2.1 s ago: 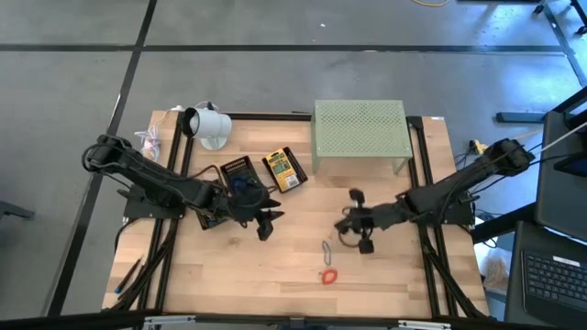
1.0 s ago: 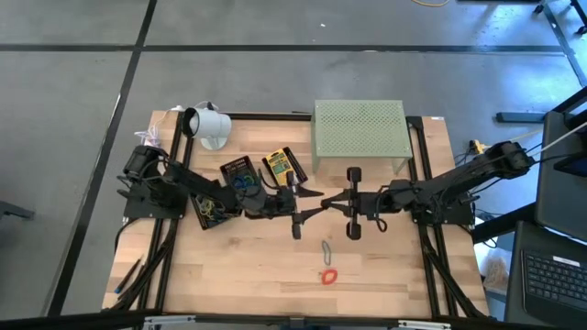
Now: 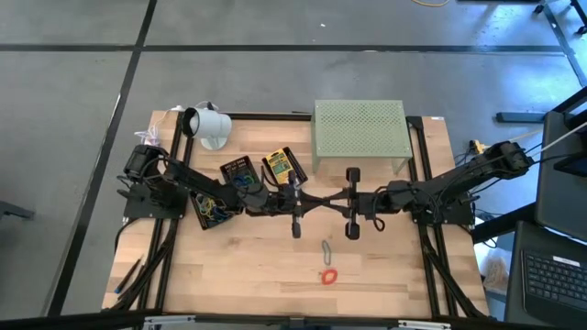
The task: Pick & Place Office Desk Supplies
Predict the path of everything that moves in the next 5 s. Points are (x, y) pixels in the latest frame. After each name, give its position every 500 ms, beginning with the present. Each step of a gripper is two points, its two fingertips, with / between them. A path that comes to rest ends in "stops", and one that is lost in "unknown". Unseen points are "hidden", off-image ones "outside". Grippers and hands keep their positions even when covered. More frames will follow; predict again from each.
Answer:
black hair tie: (326, 201) (325, 200) (284, 203) hidden hidden hidden hidden hidden hidden hidden hidden
robot's left gripper: (326, 201)/(326, 201) (324, 198)/(324, 198) (294, 207)/(294, 207) (223, 204)/(223, 204) (212, 205)/(212, 205) (210, 207)/(212, 209) (207, 209)/(212, 213) (228, 211)/(233, 215) (273, 223)/(276, 228) (278, 221)/(281, 226) (278, 221)/(281, 226)
robot's right gripper: (320, 204)/(320, 200) (330, 209)/(329, 190) (337, 213)/(337, 195) (337, 212)/(337, 196) (338, 213)/(338, 197) (341, 222)/(339, 207) (341, 225)/(339, 210) (337, 243)/(333, 228) (330, 249)/(325, 235) stops

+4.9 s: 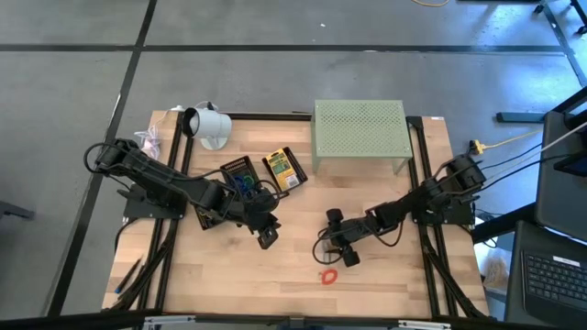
gray elastic band: (327, 253) (326, 253) (326, 253) (327, 253) (327, 253) (323, 252) (321, 252) (320, 252) (321, 246) (319, 223) (316, 206)
robot's left gripper: (278, 221)/(281, 226) (279, 219)/(281, 224) (279, 218)/(281, 223) (280, 209)/(283, 216) (280, 208)/(283, 216) (280, 208)/(284, 216) (280, 208)/(284, 216) (280, 208)/(284, 216) (282, 209)/(285, 217) (293, 209)/(296, 221) (316, 207)/(318, 221)
robot's right gripper: (326, 250)/(321, 236) (326, 248)/(325, 245) (326, 243)/(326, 243) (327, 245)/(327, 244) (333, 253)/(327, 242) (331, 254)/(322, 239) (325, 257)/(317, 243) (325, 256)/(323, 253) (324, 252)/(324, 252) (316, 226)/(316, 226) (319, 204)/(319, 204)

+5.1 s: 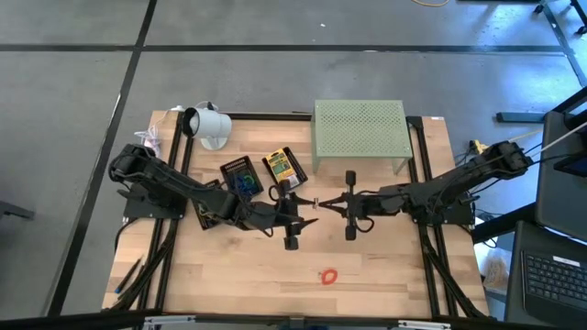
robot's left gripper: (316, 204)/(318, 219) (313, 195)/(316, 209) (317, 207)/(318, 222) (317, 211)/(317, 215) (316, 208)/(316, 208) (314, 199)/(314, 199) (305, 197)/(305, 198) (246, 210)/(246, 210) (212, 209)/(213, 209) (205, 202)/(207, 203) (203, 198)/(210, 203)
robot's right gripper: (319, 205)/(319, 205) (319, 208)/(319, 208) (319, 208)/(319, 208) (319, 208)/(319, 208) (319, 210)/(319, 206) (325, 218)/(324, 198) (330, 217)/(329, 199) (336, 229)/(333, 212) (345, 248)/(339, 232) (345, 258)/(338, 242) (345, 266)/(338, 251)

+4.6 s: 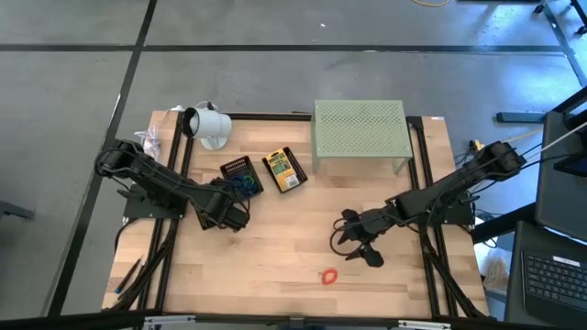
red hair tie: (329, 276) (329, 276) (329, 275) (329, 273) (329, 271) (328, 251) (325, 218) (322, 185) (321, 187) (319, 186) (317, 181)
robot's left gripper: (204, 201)/(207, 204) (204, 196)/(210, 201) (211, 193)/(218, 198) (215, 196)/(221, 200) (219, 198)/(226, 203) (243, 189)/(250, 194) (278, 192)/(284, 199) (307, 197)/(312, 209) (317, 182)/(323, 196) (320, 183)/(321, 186) (314, 176)/(315, 178)
robot's right gripper: (345, 259)/(339, 244) (345, 269)/(338, 254) (338, 275)/(331, 260) (328, 279)/(320, 266) (324, 268)/(323, 266) (323, 248)/(323, 248) (328, 198)/(329, 197) (326, 183)/(326, 182) (324, 185)/(324, 184) (324, 187)/(324, 186) (324, 190)/(326, 178)

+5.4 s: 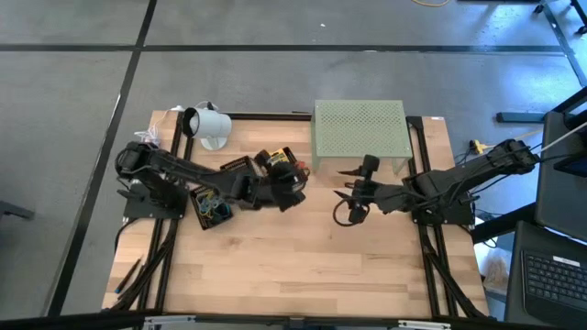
robot's left gripper: (296, 163)/(297, 164) (258, 161)/(259, 162) (245, 165)/(246, 167) (244, 168)/(249, 172) (250, 164)/(253, 168) (245, 161)/(247, 165) (245, 164)/(248, 167) (280, 185)/(284, 194) (285, 183)/(287, 192) (288, 189)/(289, 192) (289, 194)/(289, 195)
robot's right gripper: (334, 190)/(339, 173) (344, 187)/(349, 173) (345, 179)/(352, 167) (345, 179)/(352, 167) (345, 199)/(346, 185) (349, 201)/(348, 188) (344, 211)/(343, 197) stops

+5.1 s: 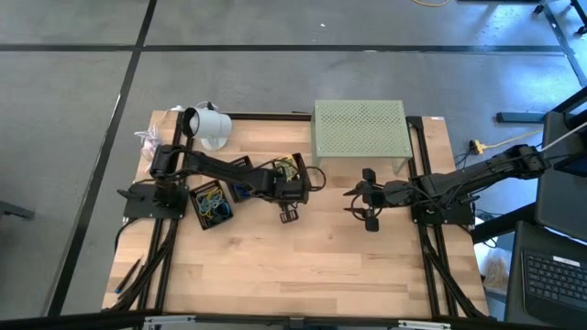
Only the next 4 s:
black basket with yellow package: (291, 175) (309, 188) (327, 201) (331, 203) (331, 203) (331, 203) (330, 203) (337, 191) (344, 180)
robot's left gripper: (291, 196)/(291, 196) (310, 217)/(310, 217) (322, 225)/(322, 225) (326, 218)/(327, 223) (313, 208)/(315, 216) (308, 213)/(309, 222) (307, 214)/(308, 223) stops
robot's right gripper: (344, 209)/(344, 196) (344, 213)/(343, 199) (352, 234)/(348, 222) (350, 233)/(346, 220) (334, 233)/(333, 220) (332, 232)/(332, 221) (334, 226)/(334, 225) (336, 227)/(335, 227) (341, 224)/(341, 224)

